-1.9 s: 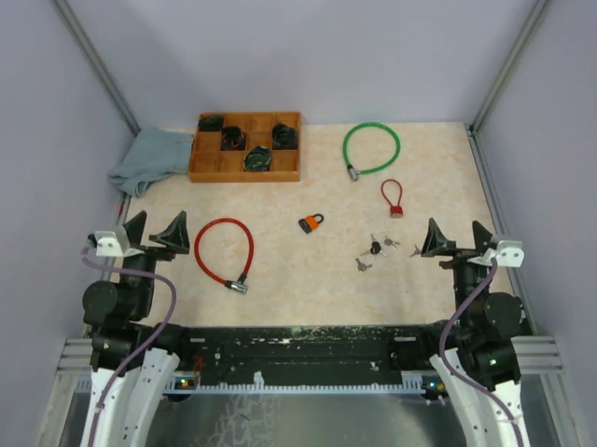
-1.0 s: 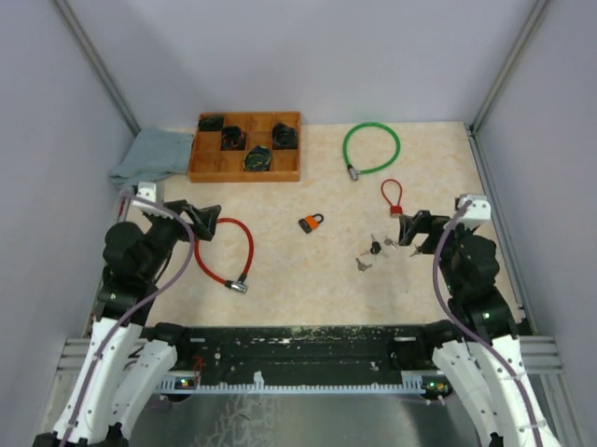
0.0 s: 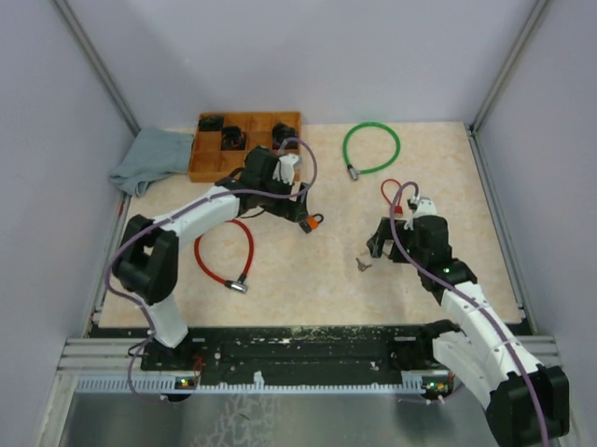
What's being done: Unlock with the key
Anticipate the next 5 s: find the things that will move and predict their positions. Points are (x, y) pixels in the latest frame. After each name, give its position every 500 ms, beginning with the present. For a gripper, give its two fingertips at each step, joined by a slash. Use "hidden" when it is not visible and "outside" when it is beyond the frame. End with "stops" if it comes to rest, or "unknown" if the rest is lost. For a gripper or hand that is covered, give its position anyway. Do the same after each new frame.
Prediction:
orange and black padlock: (311, 223) (311, 223) (311, 223) (306, 227) (298, 234) hidden (299, 235) stops
black-headed keys on a ring: (374, 248) (374, 248) (374, 248) (374, 248) (374, 248) (374, 248) (374, 248) (372, 250) (348, 247) (322, 238) (310, 235)
robot's left gripper: (285, 208)/(307, 217) (298, 208)/(314, 224) (308, 218)/(320, 234) (297, 225)/(308, 232) (289, 236)/(307, 238) (293, 246)/(316, 245) (283, 241)/(308, 240) (282, 243)/(305, 243) (279, 240)/(297, 235) (283, 243)/(294, 238) (289, 246)/(297, 239)
robot's right gripper: (369, 242)/(398, 245) (366, 243)/(394, 246) (365, 244)/(393, 246) (358, 253)/(387, 253) (358, 250)/(388, 249) (360, 248)/(385, 246) (361, 251)/(380, 249) (368, 253)/(373, 252) (352, 250)/(358, 249) (318, 231)/(323, 229) (304, 236)/(309, 233)

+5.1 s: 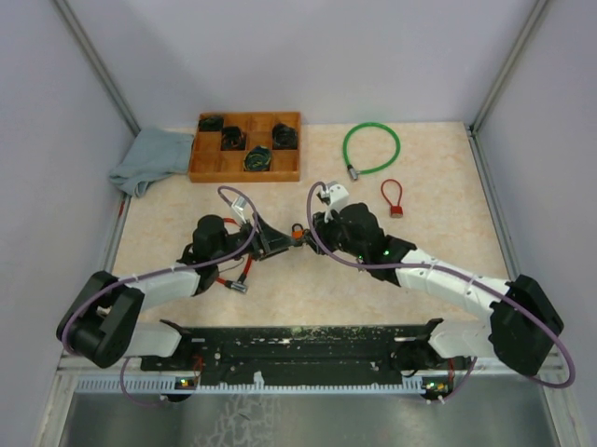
black-headed keys on a ring: (309, 236) (311, 233) (310, 234) (310, 234) (310, 234) (309, 236) (305, 241) (295, 254) (294, 263) (301, 267) (302, 272)
robot's left gripper: (288, 247)/(296, 241) (292, 242)/(301, 251) (299, 242)/(305, 252) (305, 242)/(309, 250) (309, 244)/(311, 248) (307, 249)/(307, 249) (301, 250)/(301, 250) (284, 259)/(284, 259) (286, 269)/(286, 269) (289, 274)/(289, 274) (292, 277)/(292, 277)
robot's right gripper: (303, 236)/(308, 234) (305, 233)/(310, 231) (306, 234)/(311, 231) (305, 234)/(310, 232) (305, 234)/(310, 232) (313, 236)/(318, 234) (321, 250)/(338, 236) (312, 269)/(322, 248) (299, 270)/(306, 248) (297, 273)/(300, 256) (297, 271)/(298, 265)

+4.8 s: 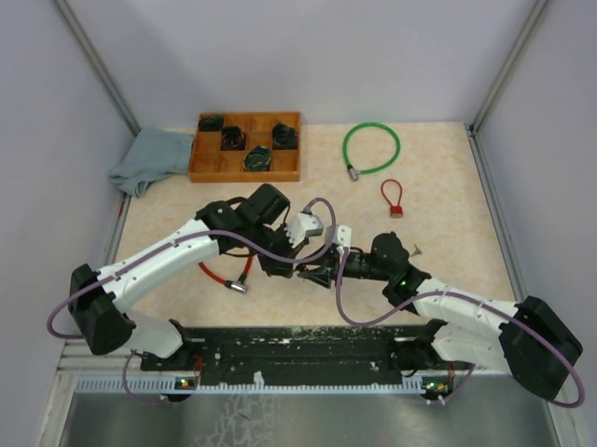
black-headed keys on a ring: (301, 270) (304, 275) (309, 263) (314, 251) (317, 243) (318, 243) (318, 244) (316, 254) (317, 261) (320, 259) (325, 255)
robot's left gripper: (291, 276)/(291, 276) (291, 277)/(291, 277) (288, 242)/(295, 253) (295, 230)/(306, 238) (308, 226)/(313, 230) (311, 229)/(311, 229) (308, 228)/(308, 228) (310, 245)/(310, 245) (314, 249)/(314, 249) (316, 246)/(316, 246) (288, 223)/(309, 235)
robot's right gripper: (297, 272)/(299, 262) (298, 268)/(298, 267) (308, 253)/(308, 253) (318, 236)/(318, 236) (320, 233)/(320, 232) (319, 233)/(319, 233) (319, 244)/(324, 233) (319, 253)/(321, 242) (315, 255)/(315, 250) stops

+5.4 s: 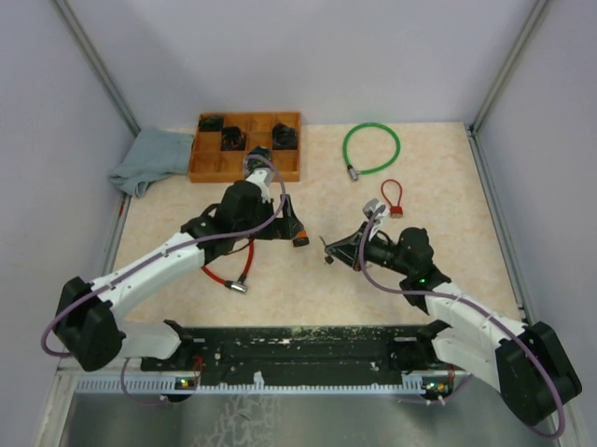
orange and black padlock: (299, 235) (299, 235) (299, 235) (295, 242) (289, 241) (288, 237) stops
black-headed keys on a ring: (328, 252) (338, 252) (340, 253) (335, 258) (316, 270) (306, 266) (296, 262) stops
robot's left gripper: (273, 225)/(301, 226) (283, 233)/(311, 233) (288, 235)/(311, 236) (289, 241)/(303, 241) (283, 240)/(296, 239) (281, 231)/(295, 229) stops
robot's right gripper: (326, 247)/(326, 246) (337, 248)/(337, 247) (338, 247)/(339, 247) (336, 250)/(336, 250) (314, 264)/(314, 264) (292, 260)/(293, 259) (292, 256)/(292, 256) stops

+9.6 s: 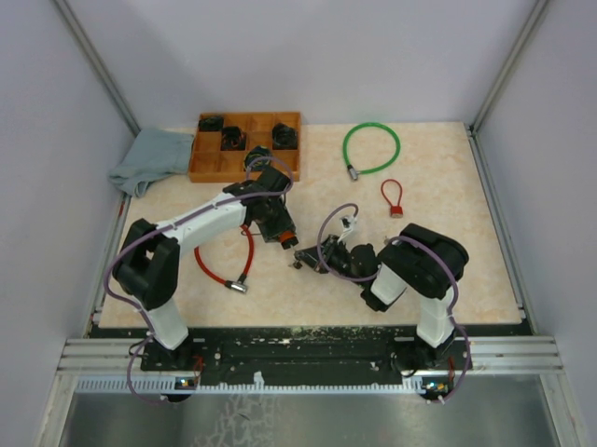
robot's left gripper: (282, 241)/(294, 235) (283, 239)/(295, 233) (282, 238)/(294, 231) (279, 236)/(292, 230) (278, 239)/(290, 233) (276, 239)/(289, 233) (273, 242)/(285, 237) (271, 240)/(284, 235) (272, 238)/(285, 233) stops

